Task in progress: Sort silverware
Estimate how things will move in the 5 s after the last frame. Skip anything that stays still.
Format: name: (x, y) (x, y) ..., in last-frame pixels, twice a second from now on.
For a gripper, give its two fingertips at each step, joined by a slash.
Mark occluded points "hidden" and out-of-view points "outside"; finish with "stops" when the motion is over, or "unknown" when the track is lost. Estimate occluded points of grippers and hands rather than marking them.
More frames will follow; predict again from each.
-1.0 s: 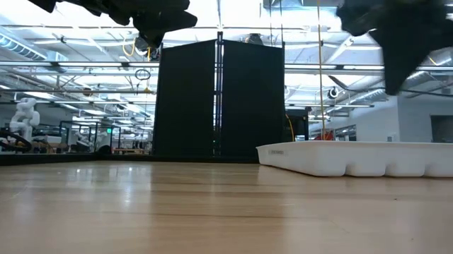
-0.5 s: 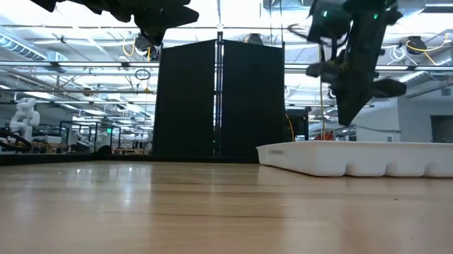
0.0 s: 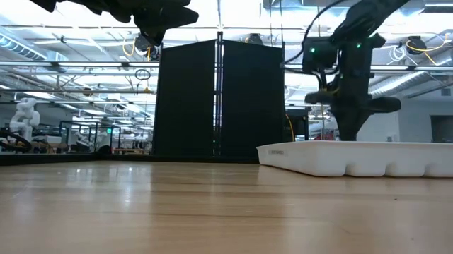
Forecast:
robot's left gripper: (198, 17)/(190, 1) (197, 18)/(189, 3) (198, 10)/outside outside outside (137, 22)/(128, 7) (132, 42)/(125, 31) (136, 70)/(133, 59) (137, 74)/(136, 66) stops
robot's right gripper: (346, 141)/(346, 141) (346, 151)/(350, 151) (337, 122)/(344, 123) (316, 31)/(318, 37) (349, 30)/(345, 37) (379, 15)/(371, 24) (380, 67)/(373, 74) (372, 69)/(365, 75) (393, 58)/(379, 63) (384, 79)/(372, 84) (384, 80)/(372, 84)

